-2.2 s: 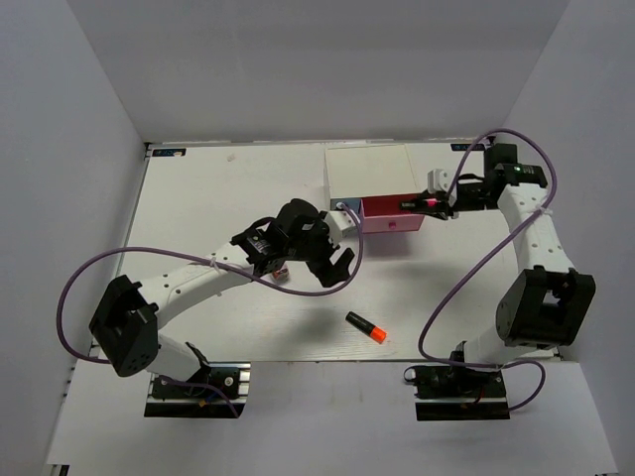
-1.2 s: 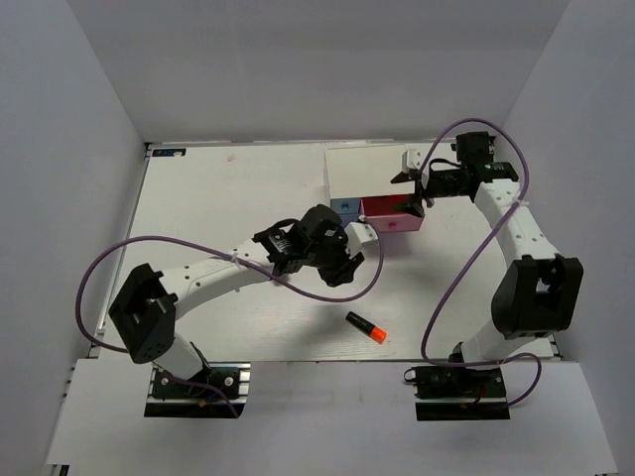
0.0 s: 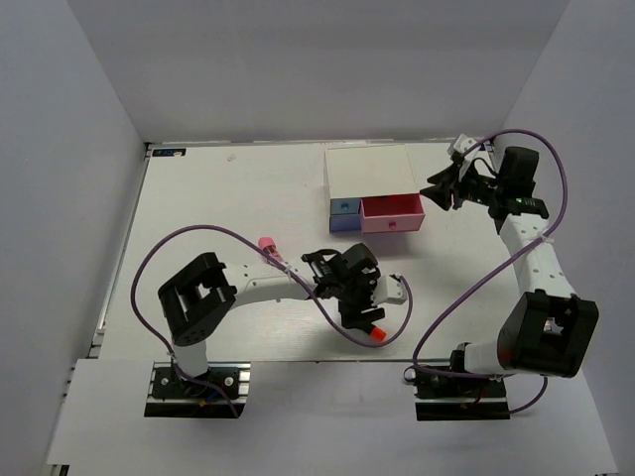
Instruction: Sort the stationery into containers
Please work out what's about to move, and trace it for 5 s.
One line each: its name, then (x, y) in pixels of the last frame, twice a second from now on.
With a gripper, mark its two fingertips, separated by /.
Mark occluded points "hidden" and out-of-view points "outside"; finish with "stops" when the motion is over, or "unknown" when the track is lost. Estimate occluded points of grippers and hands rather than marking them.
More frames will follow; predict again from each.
black highlighter with orange cap: (366, 327) (369, 322) (372, 317) hidden hidden hidden (393, 208) (393, 208) hidden hidden hidden
pink drawer: (392, 213) (392, 213) (392, 213) (392, 213) (392, 213) (392, 213) (392, 213) (392, 212) (390, 201) (388, 195) (389, 193)
robot's left gripper: (364, 305)/(365, 328) (370, 308)/(370, 330) (371, 296)/(373, 304) (376, 226)/(381, 233) (384, 179)/(390, 186) (389, 185)/(400, 201) (382, 175)/(395, 190) (298, 226)/(321, 230) (283, 241)/(309, 237) (278, 250)/(304, 243) (282, 255)/(307, 247)
robot's right gripper: (419, 190)/(426, 180) (425, 194)/(432, 183) (421, 206)/(438, 183) (423, 211)/(440, 189) (422, 218)/(439, 194) (421, 224)/(437, 199) (422, 227)/(422, 227) (405, 231)/(405, 231) (396, 208)/(397, 208) (390, 213)/(394, 204) (379, 240)/(394, 219)

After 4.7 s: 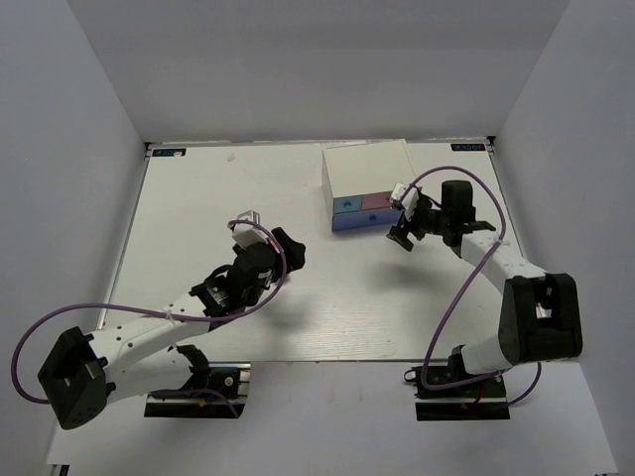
wide dark blue drawer: (372, 213) (372, 213) (372, 213) (372, 213) (372, 213) (370, 213) (370, 221) (372, 230) stops
robot's left gripper: (277, 254)/(302, 245) (282, 256)/(307, 248) (279, 258)/(303, 249) (281, 259)/(305, 249) (285, 256)/(310, 247) (284, 253)/(309, 245) (279, 260)/(303, 248) (268, 268)/(293, 254) (266, 266)/(288, 256) (265, 271)/(282, 266) (276, 248)/(294, 250)
robot's right gripper: (386, 235)/(398, 208) (377, 248)/(393, 236) (379, 244)/(392, 249) (373, 225)/(382, 233) (369, 220)/(376, 226) (367, 216)/(371, 220) (367, 223)/(370, 225) (366, 241)/(377, 251) (366, 247)/(379, 257) stops

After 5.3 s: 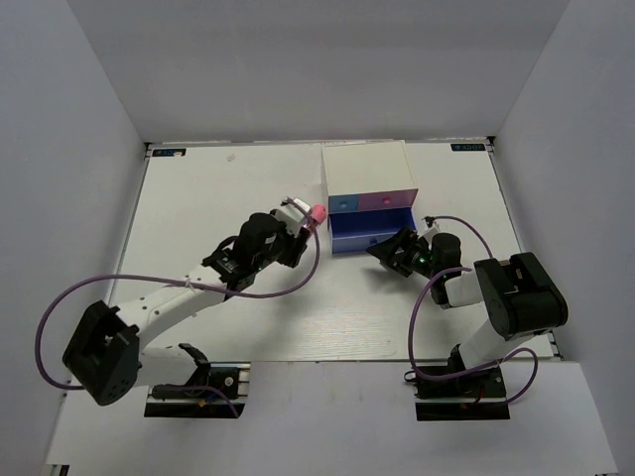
pink capped tube: (304, 225) (352, 212) (364, 217) (358, 227) (357, 224) (355, 219) (354, 217) hidden hidden hidden hidden
wide dark blue drawer: (373, 233) (373, 233) (373, 233) (373, 231) (373, 226) (371, 222) (370, 216) (367, 209) stops
robot's left gripper: (290, 234)/(306, 245) (332, 210)/(341, 226) (344, 207)/(352, 229) (333, 178)/(352, 205) (268, 206)/(299, 220) (262, 213)/(294, 223) stops
robot's right gripper: (368, 248)/(381, 257) (371, 246)/(384, 255) (372, 246)/(386, 254) (371, 237)/(381, 242) (369, 231)/(378, 236) (370, 229)/(374, 232) (368, 220)/(372, 222) (365, 212)/(370, 215) (364, 210)/(370, 214) (365, 213)/(370, 217) (365, 205)/(370, 210)

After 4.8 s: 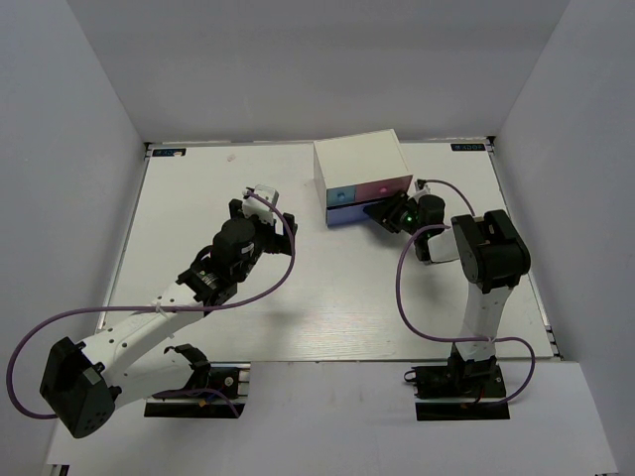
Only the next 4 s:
pink drawer: (382, 182) (382, 182) (382, 182) (382, 182) (382, 182) (382, 182) (375, 185) (366, 189) (364, 189)
wide dark blue drawer: (367, 206) (366, 205) (366, 205) (366, 205) (366, 205) (366, 205) (358, 207) (349, 209) (347, 209)
robot's left gripper: (262, 215)/(295, 224) (264, 214)/(296, 223) (265, 213)/(298, 221) (265, 222)/(296, 223) (264, 225)/(294, 225) (261, 229)/(290, 227) stops
robot's right gripper: (365, 208)/(370, 213) (365, 207)/(370, 212) (364, 231)/(378, 235) (418, 207)/(421, 207) (432, 176)/(432, 176) (411, 177)/(411, 177) (400, 177)/(400, 177) (394, 186)/(398, 183) (411, 195)/(436, 185)

